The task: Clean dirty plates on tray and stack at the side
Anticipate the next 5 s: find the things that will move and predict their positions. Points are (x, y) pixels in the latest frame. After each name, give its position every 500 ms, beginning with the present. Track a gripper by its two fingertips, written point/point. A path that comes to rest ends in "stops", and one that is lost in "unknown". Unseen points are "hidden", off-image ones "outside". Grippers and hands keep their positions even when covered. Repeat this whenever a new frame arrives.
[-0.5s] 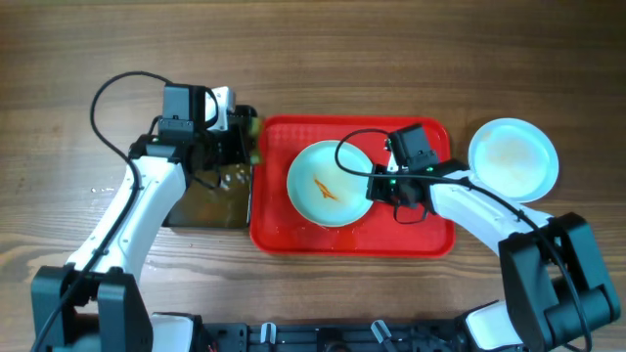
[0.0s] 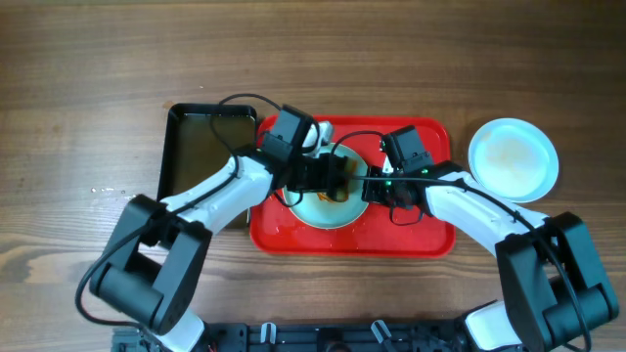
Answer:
pale green plate with orange stain: (327, 186) (325, 186) (324, 186) (325, 187) (342, 190) (378, 162) (382, 122) (437, 138) (492, 154) (514, 160) (514, 160)
green and yellow sponge: (339, 180) (318, 172) (296, 164) (273, 152) (241, 158) (236, 165) (235, 166) stops
robot's left gripper: (343, 180)/(343, 180) (342, 202)/(342, 202) (293, 170)/(293, 170) (262, 148)/(262, 148) (228, 157)/(228, 157) (230, 169)/(230, 169) (230, 170)/(231, 170) (232, 164)/(233, 164) (235, 170)/(235, 170) (215, 168)/(251, 168) (203, 175)/(250, 166)
robot's right gripper: (368, 191)/(368, 191) (368, 192)/(368, 192) (366, 192)/(366, 192) (366, 193)/(367, 193) (385, 191)/(385, 191) (434, 155)/(434, 155) (407, 111)/(407, 110) (459, 130)/(459, 130) (553, 170)/(553, 170) (505, 155)/(526, 174) (426, 169)/(471, 175)

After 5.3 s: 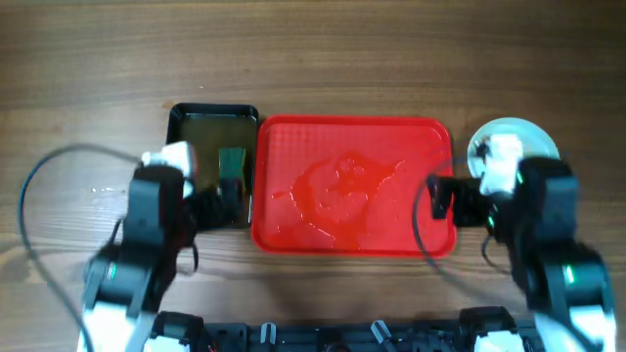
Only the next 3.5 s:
robot's left gripper: (190, 191)/(239, 181) (185, 204)/(234, 195) (185, 204)/(234, 195) (185, 204)/(234, 195) (185, 204)/(234, 195) (185, 204)/(234, 195) (178, 197)/(225, 191) (176, 179)/(228, 188)
robot's right gripper: (430, 179)/(481, 176) (446, 189)/(497, 191) (448, 177)/(503, 173) (442, 178)/(500, 164) (424, 189)/(477, 174) stops

